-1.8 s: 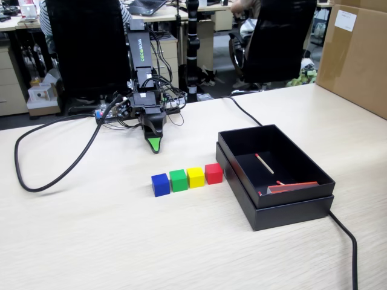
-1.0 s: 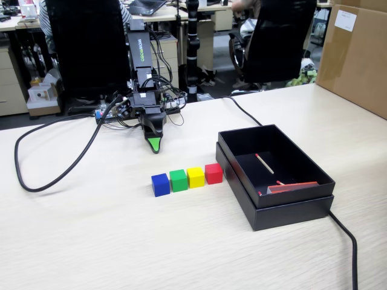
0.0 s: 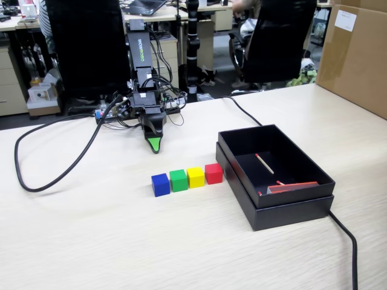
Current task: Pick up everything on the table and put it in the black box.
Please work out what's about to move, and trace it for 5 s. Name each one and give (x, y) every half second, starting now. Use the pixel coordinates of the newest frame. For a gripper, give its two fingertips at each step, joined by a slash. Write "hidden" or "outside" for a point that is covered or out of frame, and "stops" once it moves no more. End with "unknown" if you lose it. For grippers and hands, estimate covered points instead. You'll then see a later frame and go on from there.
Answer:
blue cube: (160, 185) (160, 185) (160, 185) (160, 185) (160, 185) (160, 185) (160, 185) (181, 165) (214, 133) (241, 128) (256, 165)
black robot gripper: (156, 152)/(157, 135) (156, 152)/(157, 135) (156, 152)/(157, 135) (156, 150)/(158, 137) (155, 144)/(159, 141) (156, 150)/(160, 155) (157, 175)/(162, 184) (176, 167)/(183, 175) (207, 136)/(219, 138) (232, 131)/(247, 132) (250, 163)/(263, 172)

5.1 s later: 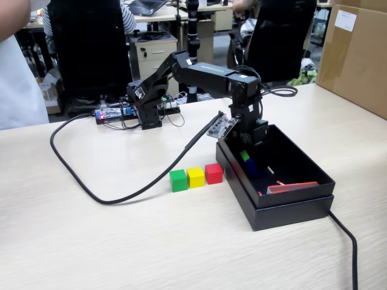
blue cube: (256, 167) (258, 169) (258, 169) (258, 169) (258, 169) (258, 169) (258, 169) (258, 169) (258, 169) (263, 172) (265, 173)
green cube: (178, 181) (178, 181) (178, 181) (178, 181) (179, 181) (178, 178) (190, 148) (234, 123) (251, 142) (247, 160) (247, 161)
black robot gripper: (249, 165)/(264, 175) (250, 128)/(273, 118) (188, 125)/(196, 121) (177, 147)/(185, 153) (173, 169)/(179, 180) (174, 180)/(177, 189) (183, 153)/(189, 157) (225, 129)/(238, 130) (242, 143)/(257, 148) (238, 156)/(255, 164) (219, 134)/(235, 134)

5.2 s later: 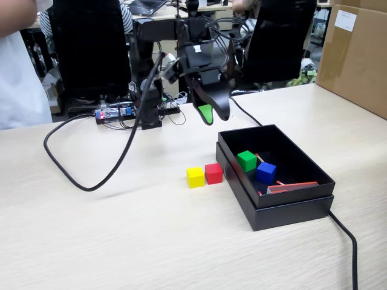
yellow cube: (195, 177) (195, 177) (195, 177) (195, 176) (200, 158) (232, 118) (250, 147) (251, 151) stops
black robot gripper: (210, 124)/(226, 119) (187, 137)/(196, 141) (189, 163)/(197, 176) (191, 176)/(196, 189) (195, 162)/(200, 169) (224, 125)/(237, 126) (243, 147)/(257, 155) (238, 137)/(257, 139) (217, 121)/(235, 116) (195, 134)/(205, 134) (202, 152)/(214, 160)

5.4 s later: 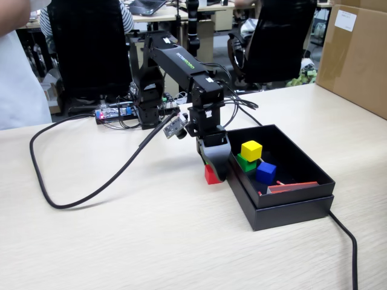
red cube: (213, 173) (212, 170) (227, 134) (240, 127) (246, 154) (251, 181) stops
black robot gripper: (207, 167)/(222, 181) (207, 168)/(217, 179) (221, 137)/(233, 142) (232, 123)/(249, 125) (235, 136)/(254, 138) (238, 149)/(259, 150) (193, 130)/(204, 123) (165, 124)/(170, 110) (164, 135)/(168, 120) (163, 146)/(166, 130) (163, 151)/(166, 134)

